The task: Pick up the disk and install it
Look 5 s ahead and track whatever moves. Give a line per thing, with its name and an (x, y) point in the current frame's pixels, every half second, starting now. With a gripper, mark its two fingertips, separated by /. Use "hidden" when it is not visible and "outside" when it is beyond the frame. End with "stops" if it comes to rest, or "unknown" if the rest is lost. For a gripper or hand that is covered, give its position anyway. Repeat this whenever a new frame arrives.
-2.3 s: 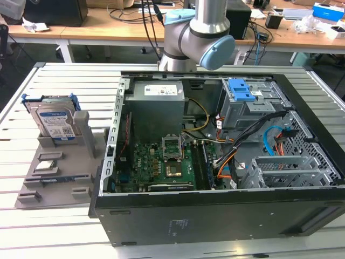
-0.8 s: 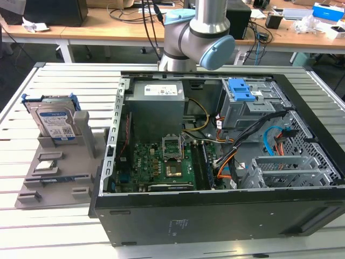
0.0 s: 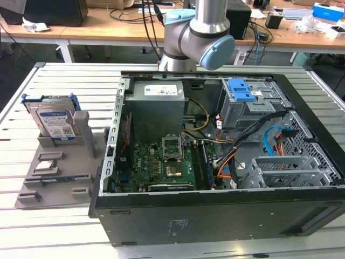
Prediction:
black two-finger gripper: outside outside outside outside outside (5, 84)/(17, 69) (12, 84)/(23, 70) (19, 84)/(30, 70) (23, 86)/(33, 71) (26, 88)/(36, 74) (28, 92)/(38, 78)

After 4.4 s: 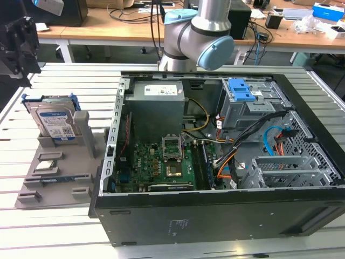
black two-finger gripper: (25, 87)/(36, 73) (28, 91)/(38, 77) (30, 95)/(39, 81) (32, 99)/(41, 85) (34, 104)/(44, 90) (38, 109)/(46, 95) (41, 113)/(49, 100) (44, 117)/(51, 104) (45, 119)/(52, 106) (45, 120)/(52, 106) (45, 119)/(51, 109)

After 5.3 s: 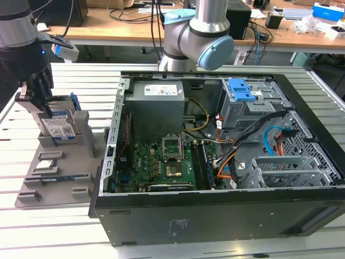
hard disk in blue caddy: (56, 120) (56, 120) (55, 119) (54, 117) (54, 114) (53, 112) (52, 110) (52, 108) (51, 105) (50, 103) (49, 101)
black two-finger gripper: (46, 118)/(50, 111) (46, 118)/(50, 111) (45, 117)/(50, 110) (44, 115)/(49, 107) (43, 112)/(47, 105) (42, 110)/(46, 102) (42, 108)/(46, 100) (41, 106)/(45, 98) (39, 102)/(43, 95) (38, 99)/(42, 92) (37, 97)/(41, 90)

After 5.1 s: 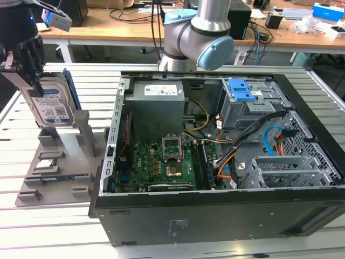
hard disk in blue caddy: (49, 100) (49, 98) (48, 97) (48, 96) (47, 94) (46, 92) (46, 90) (45, 88) (43, 85) (42, 81) (41, 78)
black two-finger gripper: (37, 97)/(41, 89) (36, 94)/(40, 87) (34, 92)/(39, 85) (34, 91)/(39, 84) (33, 89)/(38, 82) (32, 87)/(37, 80) (31, 85)/(36, 78) (30, 83)/(34, 75) (28, 80)/(33, 72) (26, 76)/(31, 68) (25, 72)/(30, 64)

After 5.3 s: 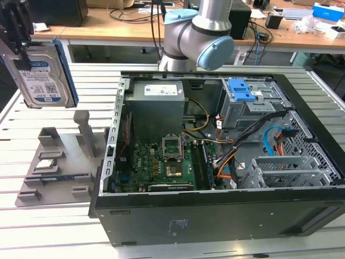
hard disk in blue caddy: (40, 76) (39, 74) (39, 72) (38, 69) (37, 66) (36, 62) (33, 55) (31, 50) (30, 46) (28, 41) (27, 36)
black two-finger gripper: (24, 70)/(29, 62) (23, 68)/(28, 60) (22, 66)/(27, 58) (21, 63)/(26, 56) (19, 60)/(25, 53) (17, 55)/(22, 47) (13, 47)/(19, 40) (11, 42)/(16, 34) (9, 37)/(14, 30) (6, 32)/(12, 25) (3, 27)/(9, 19)

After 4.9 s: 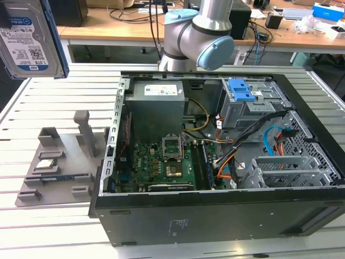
hard disk in blue caddy: (27, 37) (26, 34) (28, 33) (33, 33) (41, 33) (51, 34) (61, 34) (73, 34) (84, 35) (96, 35) (107, 35)
black two-finger gripper: (4, 28)/(10, 20) (2, 24)/(8, 17) (4, 23)/(10, 15) (11, 23)/(16, 15) (19, 23)/(24, 15) (30, 23)/(35, 16) (42, 24)/(46, 16) (55, 24)/(59, 16) (68, 24)/(72, 17) (82, 25)/(84, 17) (95, 25)/(97, 17)

